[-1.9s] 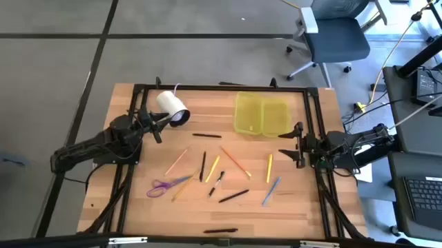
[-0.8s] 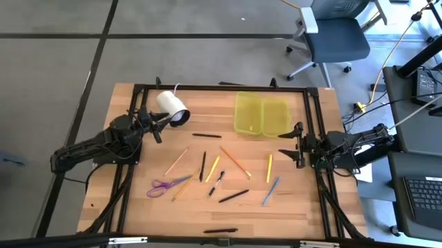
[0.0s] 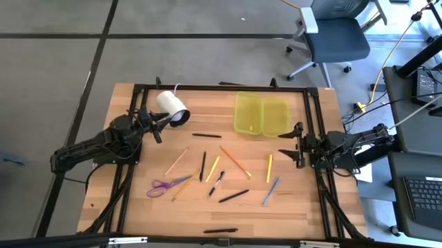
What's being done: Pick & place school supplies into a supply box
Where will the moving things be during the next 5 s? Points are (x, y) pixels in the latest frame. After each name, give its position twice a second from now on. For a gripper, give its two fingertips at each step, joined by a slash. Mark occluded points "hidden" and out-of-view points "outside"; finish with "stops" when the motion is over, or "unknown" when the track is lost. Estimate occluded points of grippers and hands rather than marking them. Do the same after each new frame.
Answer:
yellow pen: (269, 168) (269, 168) (269, 168) (269, 168) (269, 168) (269, 168) (269, 168) (265, 156) (260, 140) (255, 127) (251, 119)
robot's right gripper: (278, 149)/(278, 137) (279, 149)/(278, 137) (279, 148)/(278, 138) (281, 146)/(280, 136) (272, 155)/(279, 150) (266, 163)/(275, 160) (266, 162)/(273, 160) (270, 161)/(272, 160) (261, 150)/(263, 149) (249, 111)/(250, 110) (245, 108)/(247, 107)

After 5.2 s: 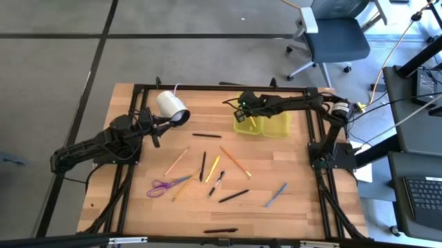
blue pen: (276, 195) (276, 195) (276, 195) (276, 195) (276, 195) (276, 195) (274, 192) (271, 188) (269, 187) (260, 175) (252, 130)
robot's right gripper: (246, 110)/(247, 109) (245, 110)/(249, 108) (247, 131)/(250, 125) (271, 191)/(271, 183) (283, 192)/(283, 186) (285, 190)/(283, 184) (283, 189)/(282, 185) (282, 188)/(282, 187) (281, 190)/(281, 190) (268, 183)/(268, 182) (256, 137)/(257, 137)

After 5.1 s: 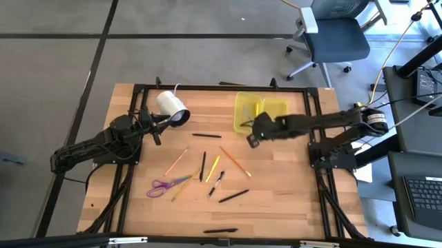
orange pencil: (235, 161) (235, 161) (235, 161) (235, 161) (235, 161) (235, 161) (235, 161) (235, 161) (234, 161) (236, 161) (251, 146)
robot's right gripper: (256, 132)/(257, 131) (247, 123)/(248, 122) (250, 125)/(250, 124) (249, 118)/(253, 116) (235, 139)/(239, 134) (241, 165)/(244, 160) (244, 177)/(247, 171) (247, 176)/(250, 171) (249, 173)/(250, 171) (251, 171)/(251, 171) (261, 150)/(261, 149)

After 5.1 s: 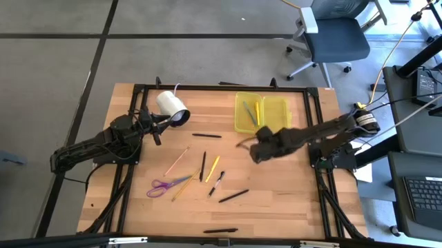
orange pencil: (253, 143) (253, 115) (250, 115) stops
robot's left gripper: (171, 117)/(173, 121) (171, 117)/(173, 121) (171, 117)/(173, 121) (171, 117)/(173, 121) (171, 117)/(173, 122) (174, 126)/(174, 131) (187, 129)/(188, 134) (206, 134)/(206, 139) (208, 133)/(208, 138) (206, 133)/(206, 138) (206, 136)/(206, 137)
robot's right gripper: (264, 144)/(265, 143) (261, 128)/(262, 127) (257, 125)/(259, 124) (256, 125)/(259, 123) (246, 127)/(249, 123) (249, 144)/(251, 138) (243, 154)/(244, 148) stops

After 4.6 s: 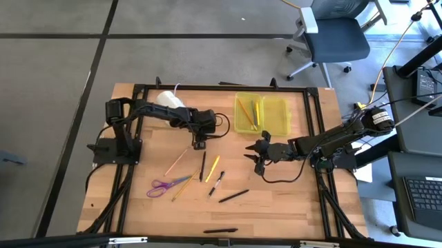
black pen: (207, 136) (207, 136) (209, 136) (215, 136) (220, 136) (225, 135) (227, 136) (228, 138) (229, 139) (230, 138) (237, 131)
robot's left gripper: (206, 134)/(206, 138) (206, 136)/(206, 137) (209, 137)/(209, 137) (215, 137)/(215, 137) (219, 138)/(219, 138) (222, 138)/(222, 138) (224, 133)/(224, 134) (224, 137)/(224, 138) (225, 138)/(225, 139) (225, 136)/(224, 139) (219, 129)/(219, 137)
robot's right gripper: (244, 155)/(246, 149) (244, 155)/(246, 149) (244, 155)/(246, 149) (244, 155)/(246, 149) (242, 152)/(244, 147) (239, 149)/(240, 143) (231, 144)/(232, 138) (231, 142)/(233, 136) (233, 141)/(233, 139) (233, 141)/(233, 140) (245, 133)/(245, 132)

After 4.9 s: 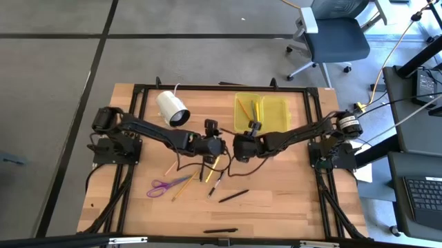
black pen: (234, 134) (249, 120) (248, 114) (246, 116) stops
pink pencil: (177, 161) (177, 161) (177, 161) (177, 161) (177, 161) (177, 161) (177, 161) (177, 161) (182, 158) (188, 154) (198, 146)
robot's left gripper: (221, 132)/(221, 140) (209, 129)/(210, 138) (205, 135)/(206, 144) (206, 140)/(207, 147) (206, 145)/(208, 151) (199, 146)/(201, 151) (185, 148)/(187, 153) (180, 153)/(183, 156) (183, 156)/(184, 157) (194, 155)/(194, 155) (200, 153)/(200, 153)
robot's right gripper: (240, 136)/(241, 135) (253, 124)/(254, 123) (251, 117)/(252, 117) (250, 119)/(252, 118) (251, 120)/(253, 117) (256, 138)/(258, 134) (259, 139)/(262, 135) (258, 139)/(260, 136) (255, 143)/(256, 139) (246, 148)/(246, 143) (246, 148)/(247, 144)

